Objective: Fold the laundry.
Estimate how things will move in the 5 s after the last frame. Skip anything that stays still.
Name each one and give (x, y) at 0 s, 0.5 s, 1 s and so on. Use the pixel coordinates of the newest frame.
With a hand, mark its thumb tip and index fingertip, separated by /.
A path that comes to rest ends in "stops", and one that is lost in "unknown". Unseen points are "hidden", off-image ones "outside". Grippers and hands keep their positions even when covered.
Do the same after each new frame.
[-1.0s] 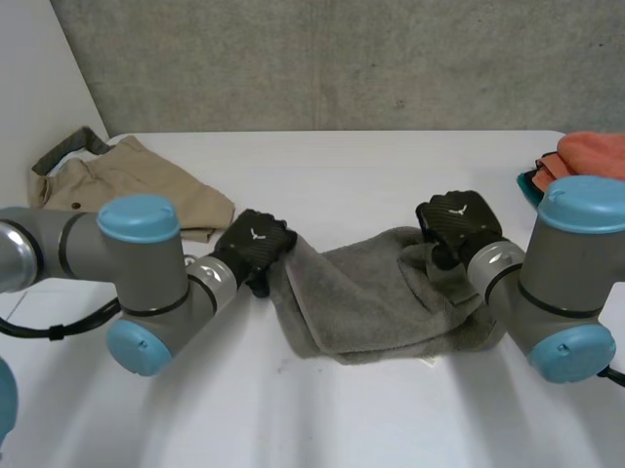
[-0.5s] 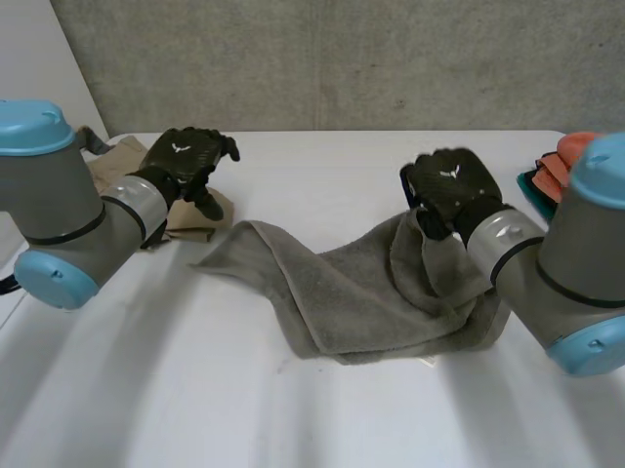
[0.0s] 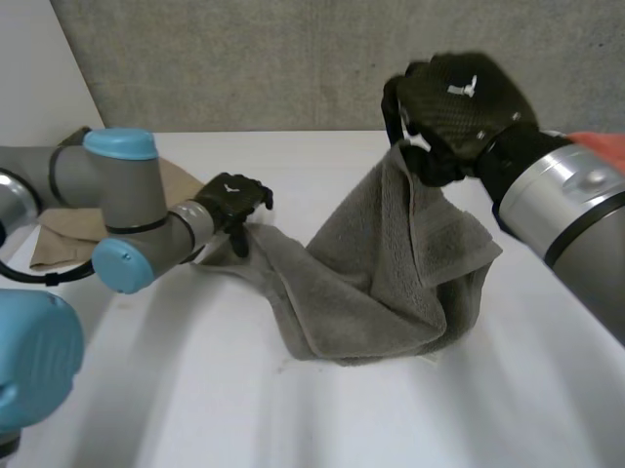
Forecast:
gray towel: (371, 270) (354, 266) (305, 267) (279, 253) (275, 271) (322, 54) (309, 160) (305, 211) (304, 232) (307, 232) (319, 267)
left robot hand: (242, 254)/(270, 207) (225, 233)/(235, 218) (197, 240)/(207, 222) (217, 175)/(226, 154) (190, 225)/(198, 209) outside (193, 193)/(199, 176) (157, 263)/(176, 226) (138, 293)/(162, 254) (135, 282)/(153, 258) (130, 311)/(148, 297)
right robot hand: (405, 153)/(396, 141) (444, 132)/(434, 108) (392, 147)/(387, 61) (398, 340)/(374, 268) (452, 252)/(441, 231) outside (471, 164)/(461, 146) (474, 232)/(460, 209) (474, 262)/(459, 236) (477, 260)/(463, 237) (508, 287)/(492, 273)

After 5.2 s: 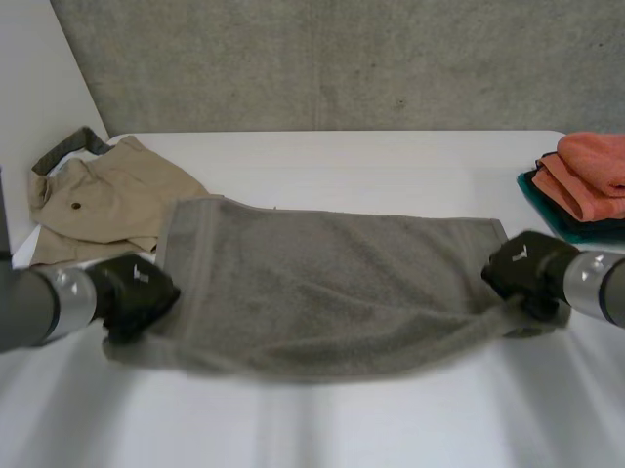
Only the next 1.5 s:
gray towel: (325, 291) (325, 275) (325, 259) (324, 246)
left robot hand: (127, 336)/(147, 325) (150, 282)/(167, 268) (172, 227)/(186, 211) (190, 183)/(202, 166)
right robot hand: (526, 308)/(509, 297) (516, 282)/(498, 257) (506, 255)/(487, 216) (498, 234)/(478, 183)

